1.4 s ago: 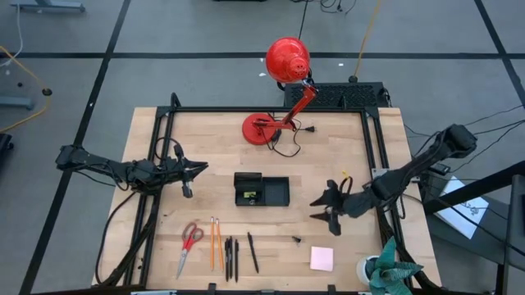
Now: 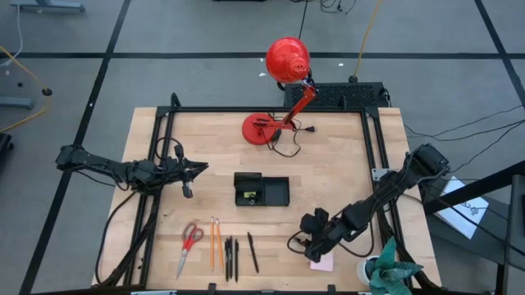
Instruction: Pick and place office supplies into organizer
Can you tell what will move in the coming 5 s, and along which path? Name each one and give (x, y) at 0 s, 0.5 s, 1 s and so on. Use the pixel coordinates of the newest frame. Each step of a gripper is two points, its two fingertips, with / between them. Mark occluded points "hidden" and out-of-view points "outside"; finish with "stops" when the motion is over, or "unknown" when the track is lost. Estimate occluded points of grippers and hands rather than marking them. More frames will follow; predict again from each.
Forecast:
black binder clip: (296, 239) (297, 239) (297, 239) (292, 237) (286, 236) (270, 225) (252, 214) (243, 205) (242, 199) stops
robot's right gripper: (299, 245)/(302, 233) (298, 243)/(301, 232) (296, 242)/(298, 231) (297, 237)/(297, 233) (292, 239)/(292, 239) (270, 226)/(270, 226) (257, 201)/(257, 201) (250, 199)/(250, 199) (252, 197)/(252, 196) (247, 201)/(248, 195) (259, 218)/(258, 215)

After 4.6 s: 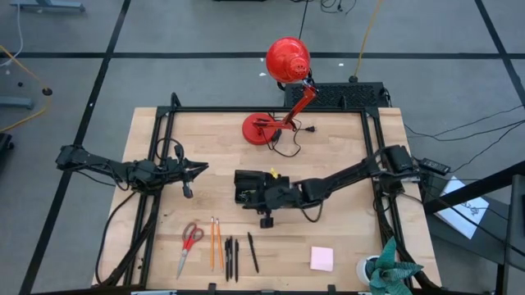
robot's left gripper: (208, 164)/(209, 166) (209, 171)/(209, 174) (216, 188)/(216, 190) (219, 192)/(219, 194) stops
robot's right gripper: (246, 203)/(246, 196) (265, 221)/(264, 220) (273, 218)/(273, 218) (290, 181)/(290, 181) (319, 190)/(319, 190) (313, 213)/(312, 209) (308, 251)/(306, 233) (317, 271)/(317, 253) (316, 275)/(319, 259) (324, 267)/(326, 253) (320, 254)/(323, 241)

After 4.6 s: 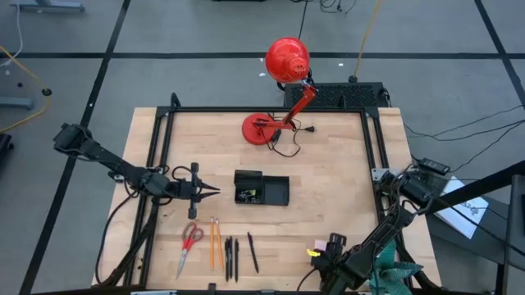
pink sticky note pad: (324, 252) (323, 248) (322, 244) (320, 239) (318, 235) (313, 234) (306, 227) (299, 215) (286, 202) (276, 192) (276, 190)
robot's right gripper: (324, 263)/(327, 250) (320, 253)/(323, 240) (321, 252)/(322, 242) (318, 248)/(319, 241) (318, 244)/(318, 244) (311, 242)/(311, 242) (310, 233)/(310, 233) (301, 221)/(301, 221) (289, 209)/(289, 209) (277, 197)/(277, 197) (276, 194)/(276, 194)

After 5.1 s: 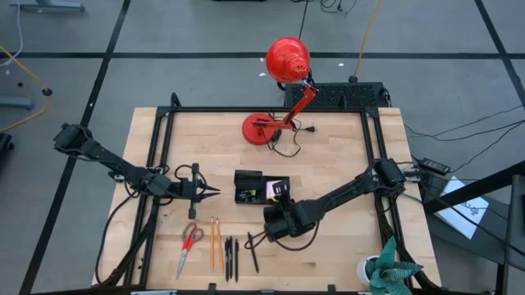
robot's left gripper: (220, 191)/(220, 193) (220, 191)/(220, 193) (220, 191)/(220, 193) (220, 191)/(220, 193) (220, 191)/(220, 193) (220, 191)/(220, 193) (220, 190)/(220, 193) (225, 227)/(225, 229) (218, 233)/(219, 235) (222, 237)/(223, 239) (213, 227)/(219, 231)
robot's right gripper: (276, 195)/(276, 195) (274, 197)/(274, 197) (274, 204)/(274, 202) (271, 207)/(270, 202) (274, 198)/(274, 198) (296, 185)/(296, 185) (301, 197)/(301, 197) (300, 194)/(300, 194) (301, 193)/(301, 192) stops

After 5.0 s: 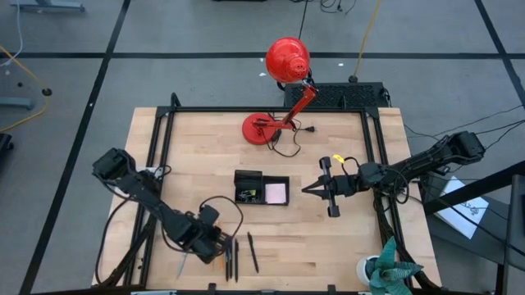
orange pencil: (212, 244) (212, 244) (213, 244) (213, 244) (213, 243) (213, 243) (209, 242) (212, 235) (218, 226) (242, 200) (256, 176)
robot's left gripper: (213, 227)/(219, 231) (208, 222)/(217, 229) (207, 224)/(215, 230) (211, 225)/(216, 229) (213, 226)/(218, 227) (213, 225)/(217, 227) (215, 226)/(215, 227) (222, 215)/(222, 215) (232, 214)/(233, 214) (259, 198)/(260, 200) (266, 167)/(267, 169)

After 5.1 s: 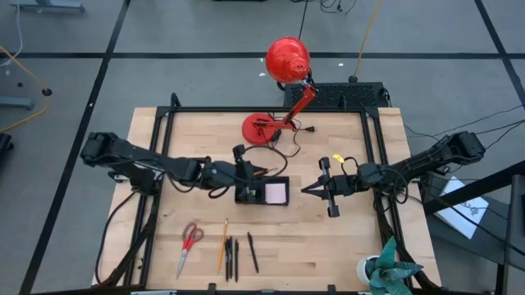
robot's left gripper: (267, 168)/(268, 170) (264, 167)/(264, 169) (264, 170)/(265, 172) (265, 171)/(266, 173) (262, 171)/(264, 181) (238, 235)/(238, 237) (236, 265)/(236, 266) (226, 258)/(226, 258) (231, 249)/(231, 250) (220, 231)/(220, 231) (227, 238)/(230, 239)

